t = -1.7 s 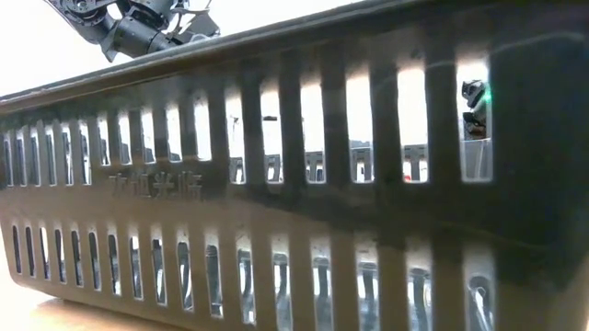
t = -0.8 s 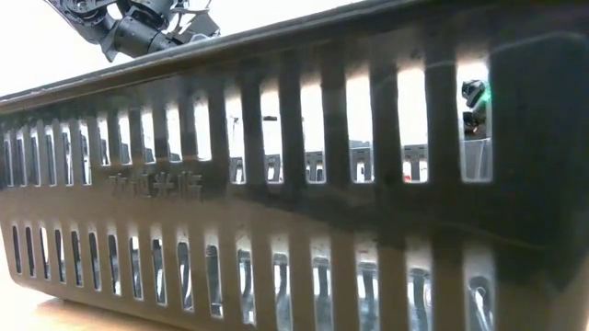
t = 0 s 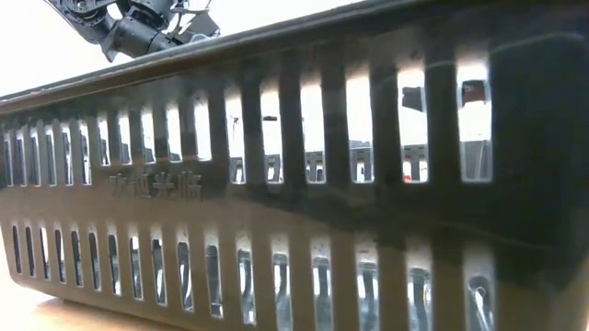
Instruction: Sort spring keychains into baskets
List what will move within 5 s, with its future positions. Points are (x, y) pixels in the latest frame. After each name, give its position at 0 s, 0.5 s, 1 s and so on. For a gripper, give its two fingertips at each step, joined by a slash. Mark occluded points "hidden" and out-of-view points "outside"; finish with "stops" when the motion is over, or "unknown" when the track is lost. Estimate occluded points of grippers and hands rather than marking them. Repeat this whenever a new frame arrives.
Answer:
robot's right gripper: (394, 94)/(393, 103) (421, 72)/(412, 85) (453, 21)/(436, 37) (444, 47)/(427, 62) (394, 19)/(375, 37) (341, 111)/(327, 117) (325, 149)/(318, 149) (329, 224)/(322, 219) (327, 223)/(321, 218) (345, 233)/(343, 227) (346, 239)/(347, 235)

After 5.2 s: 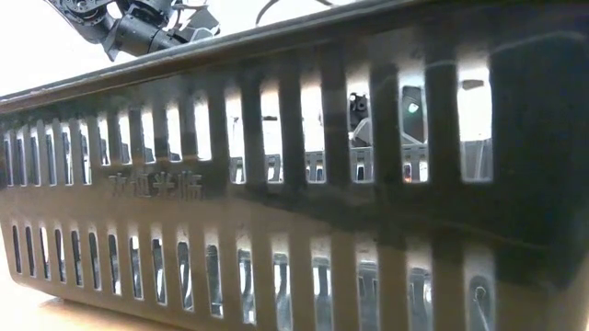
blue spring keychain: hidden hidden hidden hidden (341, 173) (367, 122) (417, 106) (433, 125) hidden hidden hidden
robot's right gripper: (348, 239)/(348, 238) (347, 239)/(347, 239) (343, 212)/(343, 212) (340, 209)/(340, 209) (339, 194)/(339, 194) (358, 120)/(358, 120) (412, 113)/(412, 113) (432, 135)/(432, 135) (423, 143)/(423, 143) (442, 156)/(443, 156) (489, 180)/(489, 180)

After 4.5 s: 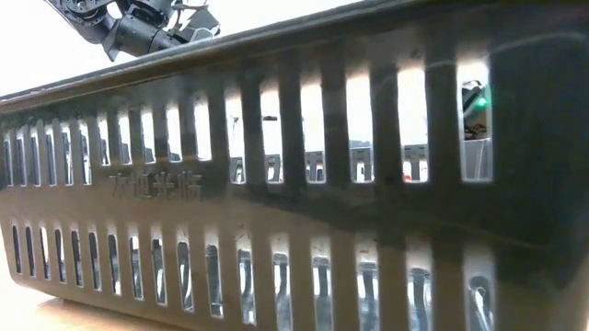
robot's left gripper: (251, 92)/(252, 90) (251, 92)/(252, 90) (251, 92)/(252, 89) (251, 92)/(252, 89) (251, 92)/(252, 89) (251, 92)/(252, 89) (256, 88)/(255, 78) (278, 171)/(281, 165) (282, 179)/(283, 177) (284, 188)/(286, 190) (279, 193)/(282, 195)
robot's right gripper: (442, 156)/(443, 156) (489, 180)/(489, 180) (495, 195)/(496, 195) (488, 195)/(495, 193) (422, 150)/(427, 154) (406, 69)/(402, 79) (409, 61)/(403, 72) (406, 63)/(400, 73) stops

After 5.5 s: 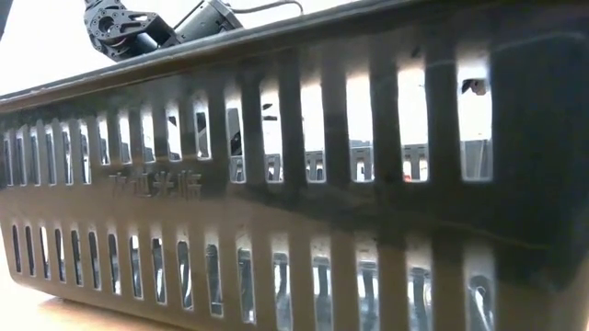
robot's left gripper: (278, 194)/(282, 195) (275, 197)/(279, 198) (287, 216)/(292, 218) (297, 201)/(302, 203) (296, 204)/(297, 205) (315, 179)/(316, 180) (309, 138)/(309, 138) (275, 8)/(274, 7) outside outside outside
robot's right gripper: (406, 66)/(401, 76) (406, 66)/(401, 76) (404, 69)/(399, 78) (405, 71)/(400, 81) (404, 71)/(400, 81) (405, 74)/(400, 83) stops

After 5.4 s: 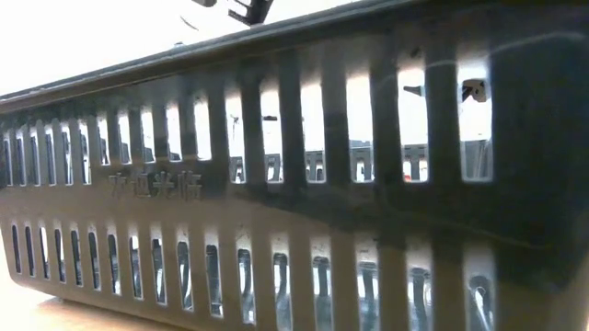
robot's left gripper: outside (266, 29)/(265, 28) (294, 2)/outside (299, 60)/(280, 44) (244, 159)/(242, 160) (267, 180)/(276, 180) (277, 199)/(286, 200) (279, 218)/(288, 220) (281, 224)/(289, 227) (278, 228)/(286, 230) (282, 230)/(283, 230)

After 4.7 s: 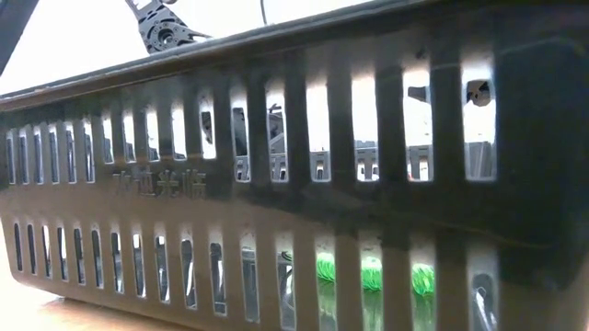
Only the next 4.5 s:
pale yellow-green spring keychain: hidden hidden hidden hidden hidden hidden (274, 127) (260, 93) (229, 61) (198, 28)
robot's left gripper: (280, 229)/(284, 230) (281, 230)/(283, 230) (281, 230)/(283, 231) (281, 231)/(282, 231) (282, 201)/(282, 201) (290, 152)/(289, 152) (292, 122)/(291, 122) (290, 77)/(288, 76) outside outside

